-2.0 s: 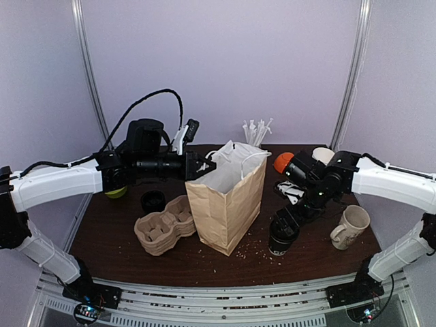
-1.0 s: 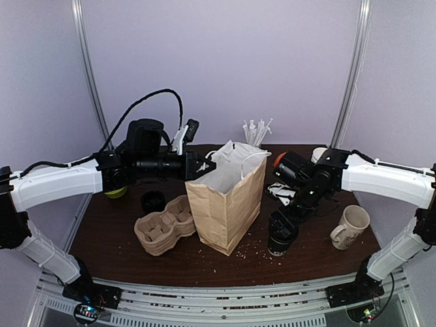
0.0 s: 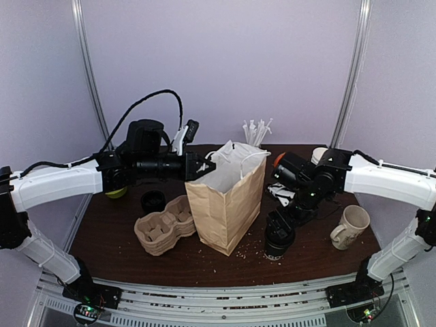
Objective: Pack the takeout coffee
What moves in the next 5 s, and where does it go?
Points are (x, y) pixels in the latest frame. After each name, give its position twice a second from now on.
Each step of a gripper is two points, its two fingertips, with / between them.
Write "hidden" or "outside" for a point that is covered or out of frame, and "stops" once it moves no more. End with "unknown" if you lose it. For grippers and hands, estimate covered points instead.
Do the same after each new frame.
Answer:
black lidded coffee cup: (278, 243) (278, 243) (278, 243) (277, 243) (278, 244) (277, 246) (277, 246) (277, 246) (281, 244) (287, 224) (299, 189)
robot's left gripper: (214, 167)/(214, 167) (213, 167)/(213, 167) (213, 167)/(213, 167) (212, 168)/(212, 168) (212, 168)/(212, 168) (211, 168)/(212, 168) (211, 168)/(211, 168) (211, 168)/(211, 168) (211, 168)/(211, 168) (208, 167)/(209, 167) (204, 169)/(204, 169)
robot's right gripper: (270, 236)/(292, 224) (271, 233)/(287, 213) (267, 238)/(283, 215) (266, 242)/(281, 223) (271, 239)/(285, 227) (266, 239)/(288, 224) (268, 242)/(287, 227) (269, 245)/(286, 230) (273, 244)/(289, 230) (281, 219)/(299, 206) (299, 186)/(319, 175)

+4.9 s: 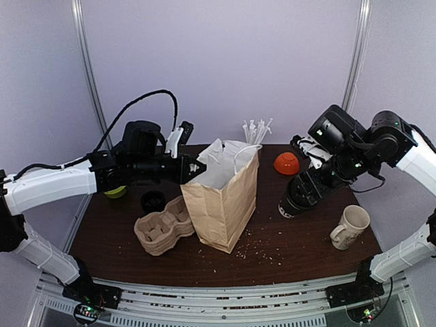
brown paper bag: (221, 195) (224, 196) (229, 197) (234, 199) (238, 203) (241, 209) (237, 209) (236, 207) (230, 208) (222, 208) (226, 209)
black lidded coffee cup: (296, 198) (308, 159) (305, 138) (299, 122) (284, 135) (273, 154) (257, 165) (243, 175) (234, 182) (229, 183) (234, 188)
robot's left gripper: (205, 168)/(205, 168) (210, 170)/(210, 170) (226, 174)/(226, 174) (235, 168)/(235, 168) (242, 162)/(242, 162) (245, 161)/(245, 161) (242, 172)/(242, 172) (229, 163)/(229, 163) (219, 166)/(219, 166) (198, 161)/(198, 161) (196, 161)/(199, 161)
robot's right gripper: (294, 196)/(314, 184) (308, 157)/(329, 150) (313, 134)/(335, 129) (305, 117)/(328, 113) (290, 120)/(312, 114) (277, 145)/(297, 136) (258, 162)/(277, 152) (245, 169)/(264, 161) (231, 179)/(250, 169) (225, 174)/(244, 165) (227, 192)/(246, 184)

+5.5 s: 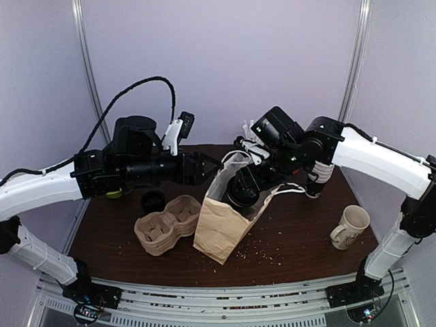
brown paper bag: (233, 210) (233, 210) (233, 210) (241, 211) (255, 207) (265, 207) (263, 200) (263, 205) (263, 205) (266, 200) (268, 196)
black lidded coffee cup: (240, 194) (240, 197) (241, 200) (248, 201) (260, 210) (270, 208) (274, 205) (273, 208) (275, 198) (274, 193) (277, 189)
cardboard cup carrier: hidden hidden hidden (238, 222) (247, 214) (254, 215) (255, 205) (255, 206) (254, 204) (256, 203) (259, 201)
robot's left gripper: (201, 161)/(220, 165) (205, 171)/(224, 180) (217, 175)/(226, 180) (226, 178)/(226, 178) (239, 178)/(239, 178) (247, 187)/(247, 188) (237, 178)/(237, 179) (236, 184)/(236, 184) (240, 186)/(240, 186) (246, 182)/(246, 183) (246, 183)/(247, 183)
robot's right gripper: (235, 192)/(253, 185) (233, 195)/(251, 187) (236, 197)/(254, 189) (247, 197)/(264, 190) (267, 209)/(284, 201) (273, 208)/(290, 198) (278, 206)/(295, 196) (276, 213)/(293, 203) (276, 200)/(295, 192) (272, 196)/(291, 188) (275, 191)/(295, 184)

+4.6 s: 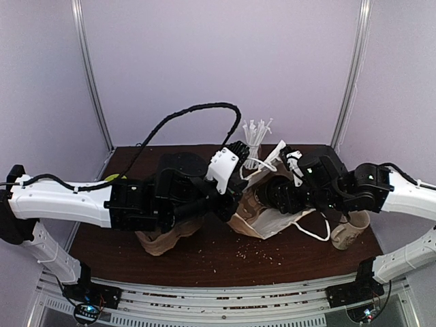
brown paper bag: (267, 199) (268, 196) (268, 196) (263, 199) (258, 204) (256, 207) stops
black lidded coffee cup: (274, 193) (276, 188) (274, 187) (268, 192) (266, 196) (264, 198) (263, 199) hidden hidden hidden hidden
robot's left gripper: (246, 182)/(246, 183) (247, 183)/(247, 183) (247, 185)/(247, 185) (242, 177)/(242, 177) (236, 180)/(236, 180) stops
robot's right gripper: (271, 195)/(291, 187) (276, 189)/(296, 183) (270, 188)/(289, 182) (267, 188)/(286, 182) (261, 195)/(279, 188) (261, 197)/(278, 190) (260, 198)/(276, 192) (256, 201)/(273, 194) (252, 200)/(269, 194) (249, 199)/(270, 191) (252, 201)/(274, 193)

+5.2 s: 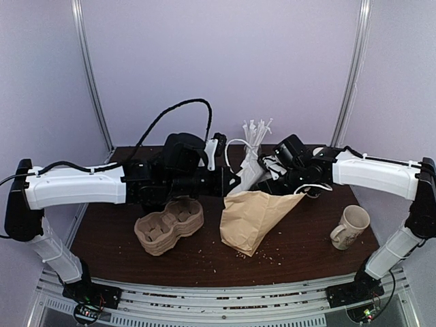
brown paper bag: (256, 208) (255, 207) (257, 207) (260, 205) (260, 204) (261, 204) (262, 202) (266, 214) (266, 223) (261, 233) (266, 238)
black lidded coffee cup: hidden hidden hidden (269, 200) (271, 199) (274, 203) (277, 207) (278, 217) (279, 224) (280, 235) (283, 238)
cardboard cup carrier: hidden hidden hidden hidden hidden hidden (254, 224) (252, 221) (253, 225) (254, 233) (257, 237)
robot's left gripper: (238, 180)/(238, 180) (238, 181)/(239, 181) (239, 180)/(239, 180) (239, 180)/(239, 180) (238, 180)/(239, 180) (239, 180)/(239, 180) (237, 180)/(237, 180) (240, 192)/(240, 192) (243, 208)/(243, 208) (238, 204)/(239, 205) (241, 213)/(242, 214)
robot's right gripper: (253, 202)/(275, 194) (252, 203)/(274, 194) (251, 200)/(274, 192) (256, 191)/(280, 185) (262, 175)/(286, 171) (282, 142)/(307, 140) (296, 153)/(321, 151) (304, 146)/(328, 147) (302, 152)/(328, 154) (298, 152)/(323, 154) (295, 163)/(320, 163)

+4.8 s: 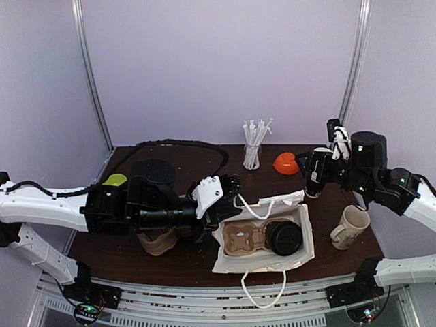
brown paper bag: (264, 235) (269, 242) (274, 249) (277, 247) (271, 202) (267, 197) (264, 193) (266, 201) (264, 202) stops
black lidded coffee cup: (283, 237) (284, 240) (286, 242) (287, 239) (281, 209) (276, 201) (274, 194) (277, 199) (276, 201) stops
cardboard cup carrier: (256, 236) (260, 237) (263, 237) (265, 235) (260, 217) hidden hidden hidden hidden hidden hidden
robot's left gripper: (239, 209)/(239, 209) (249, 225)/(249, 226) (257, 239)/(257, 239) (266, 220)/(266, 221) (254, 178)/(254, 178) (249, 172)/(250, 172) (243, 163)/(243, 163) (244, 167)/(244, 167) (244, 168)/(244, 168) stops
robot's right gripper: (296, 157)/(322, 158) (293, 170)/(318, 170) (294, 175)/(318, 175) (295, 170)/(319, 171) (301, 150)/(327, 152) (297, 130)/(315, 129) (280, 152)/(293, 149) (282, 155)/(286, 154) (282, 175)/(284, 174) (281, 191)/(283, 190) (279, 198)/(279, 197)

